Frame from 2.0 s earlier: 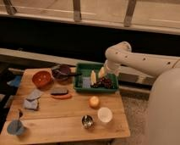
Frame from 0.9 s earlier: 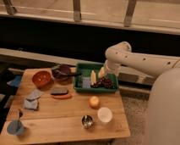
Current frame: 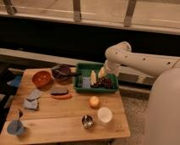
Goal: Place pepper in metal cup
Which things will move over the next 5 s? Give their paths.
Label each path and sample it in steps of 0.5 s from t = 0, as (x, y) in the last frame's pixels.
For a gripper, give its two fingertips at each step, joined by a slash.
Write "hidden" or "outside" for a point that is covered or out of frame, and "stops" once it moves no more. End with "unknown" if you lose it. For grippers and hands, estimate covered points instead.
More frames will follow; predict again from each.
robot's right gripper: (101, 75)/(118, 74) (98, 76)/(114, 72) (81, 82)/(94, 72) (74, 90)/(86, 77) (70, 91)/(81, 78) (59, 96)/(67, 82) (57, 98)/(65, 84) (56, 99)/(64, 85) (58, 102)/(65, 88) (60, 103)/(67, 90) (62, 102)/(70, 90)

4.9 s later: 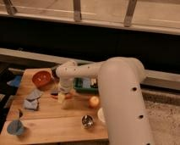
red chili pepper: (61, 97) (62, 96) (62, 96) (61, 96) (60, 97) (59, 97) (60, 95) (65, 92) (75, 92) (80, 95) (82, 96)
robot's right gripper: (61, 103)/(69, 90) (64, 103)/(72, 91) (62, 102)/(70, 90) (60, 103)/(68, 91) (61, 102)/(65, 94) (62, 98)/(62, 97) (62, 96)/(62, 95) (66, 93)/(67, 92) (76, 93)/(77, 92) (85, 97)/(85, 96) (84, 98)/(85, 97)

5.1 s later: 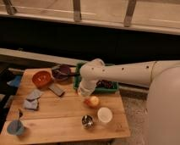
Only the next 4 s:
red chili pepper: (82, 96) (84, 99) (91, 104) (90, 107) (89, 110) (88, 114) (88, 118) (87, 120) (86, 120)
robot's right gripper: (84, 98)/(85, 97) (86, 99)/(87, 99) (93, 104)/(93, 103) (91, 106)/(92, 106) (89, 110)/(90, 109) (90, 114)/(90, 113) (90, 118)/(91, 117) (89, 121)/(91, 119) (83, 124)/(94, 116)

